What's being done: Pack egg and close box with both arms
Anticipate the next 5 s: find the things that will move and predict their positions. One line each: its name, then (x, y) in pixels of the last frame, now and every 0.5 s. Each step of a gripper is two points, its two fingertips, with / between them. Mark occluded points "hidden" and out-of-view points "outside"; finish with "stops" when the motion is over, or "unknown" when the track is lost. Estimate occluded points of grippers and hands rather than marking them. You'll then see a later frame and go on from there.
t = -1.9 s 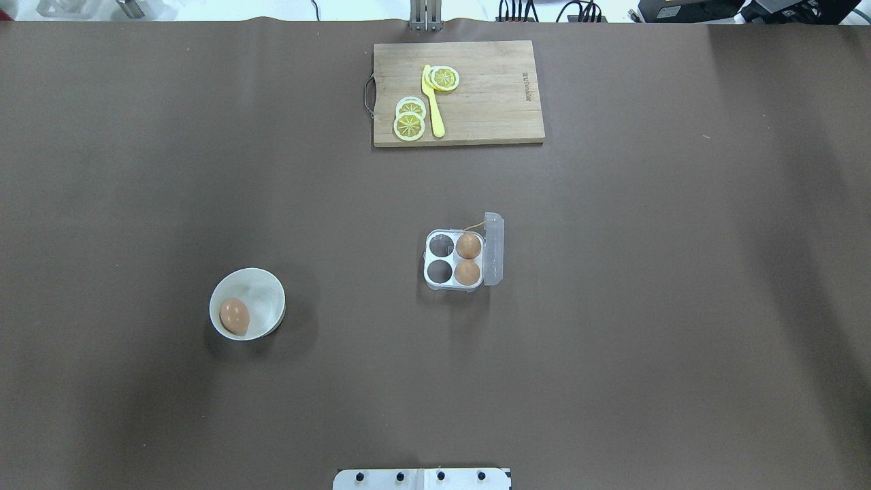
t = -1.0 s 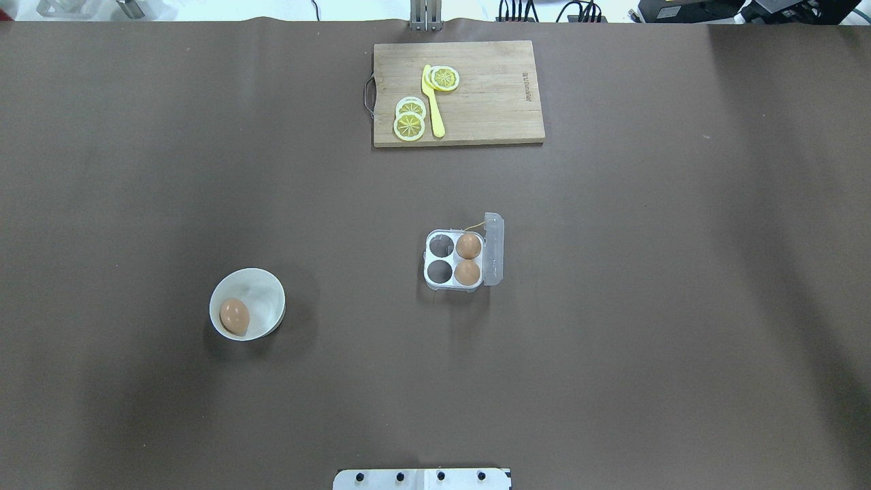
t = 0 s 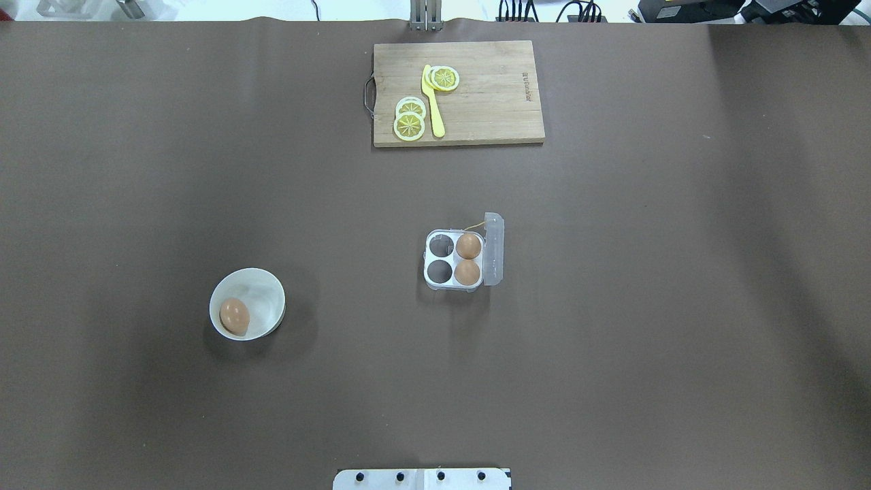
robot's left gripper: outside outside (17, 146)/(61, 156) (105, 200)/(155, 190) (179, 258)/(230, 241) (214, 303)/(264, 285) (225, 315)/(269, 299) (222, 316)/(266, 302) (226, 316)/(270, 302) stops
robot's right gripper: outside (854, 169)/outside (763, 164)/(812, 156) (700, 176)/(753, 175) (688, 178)/(741, 177) stops

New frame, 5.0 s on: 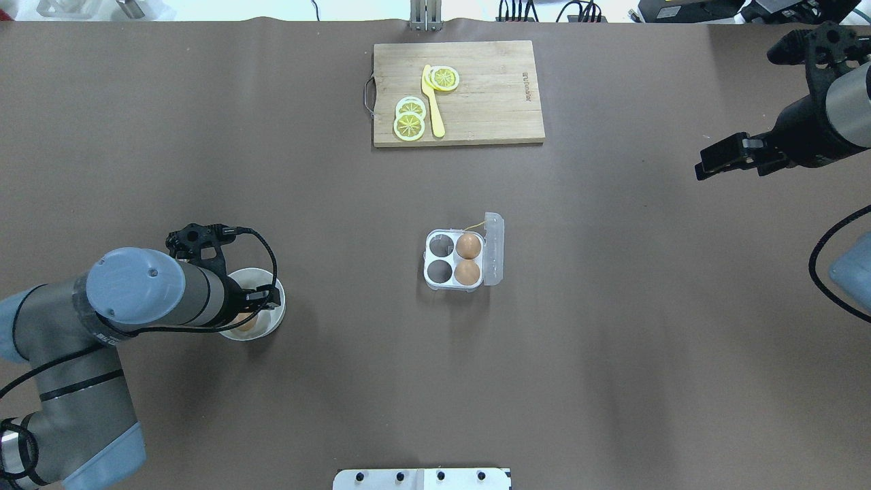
brown egg: (242, 314) (247, 314) (258, 301) (280, 263) (302, 225) (363, 184) (399, 185) (422, 208) (439, 235) (445, 252) (448, 260)
robot's left gripper: (230, 311)/(272, 304) (231, 309)/(270, 306) (240, 307)/(267, 305) (232, 266)/(259, 265) (283, 214)/(309, 216) (355, 173)/(380, 178) (390, 177)/(413, 187) (418, 201)/(439, 213) (436, 228)/(457, 241) (441, 244)/(461, 258) (442, 251)/(461, 266)

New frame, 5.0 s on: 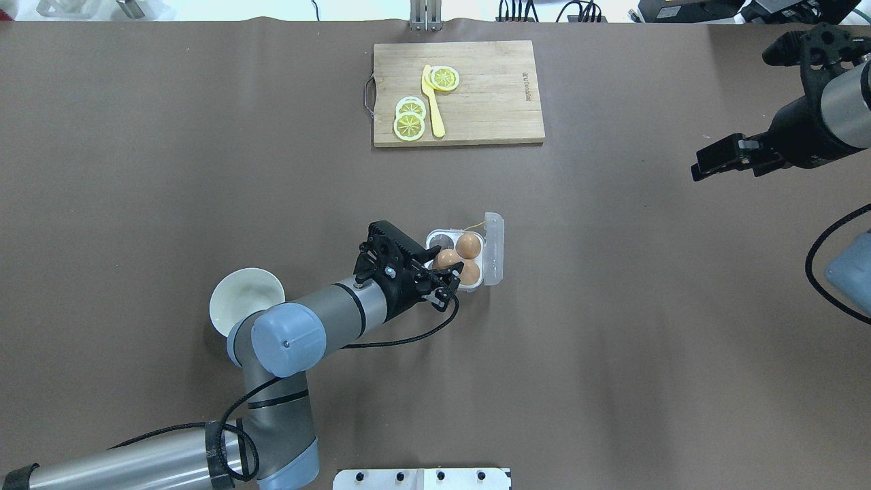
robot's left gripper: (441, 251)/(461, 266) (445, 255)/(465, 270) (445, 254)/(467, 271) (445, 252)/(472, 272) (448, 224)/(476, 245) (367, 177)/(409, 197) (225, 131)/(272, 143) (31, 97)/(76, 119) outside outside outside
robot's right gripper: (683, 179)/(735, 177) (683, 179)/(735, 177) (683, 179)/(735, 177) (682, 179)/(735, 177) (679, 180)/(732, 177) (627, 178)/(680, 181) (559, 206)/(594, 211) (533, 248)/(534, 248) (486, 270)/(486, 270) (449, 255)/(449, 255) (460, 235)/(460, 235)

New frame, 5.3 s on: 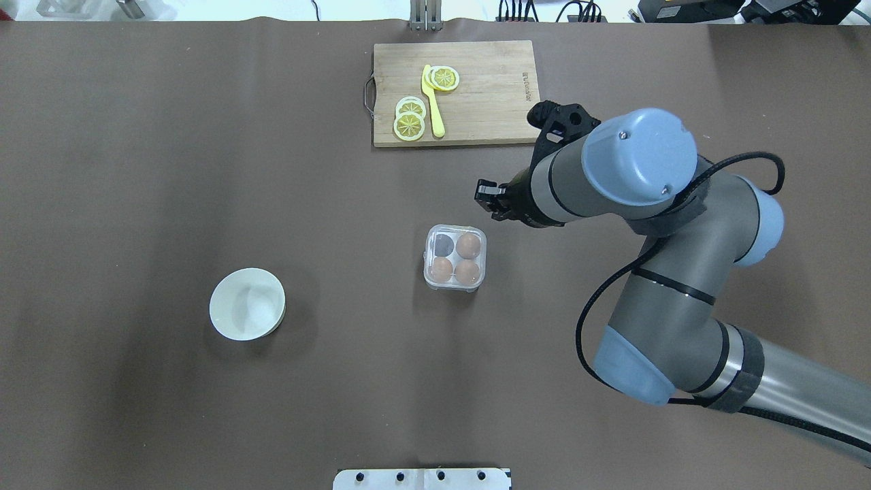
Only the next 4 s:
robot's right gripper: (488, 215)/(488, 215) (553, 171)/(588, 173) (721, 138)/(769, 125) outside outside outside outside outside outside

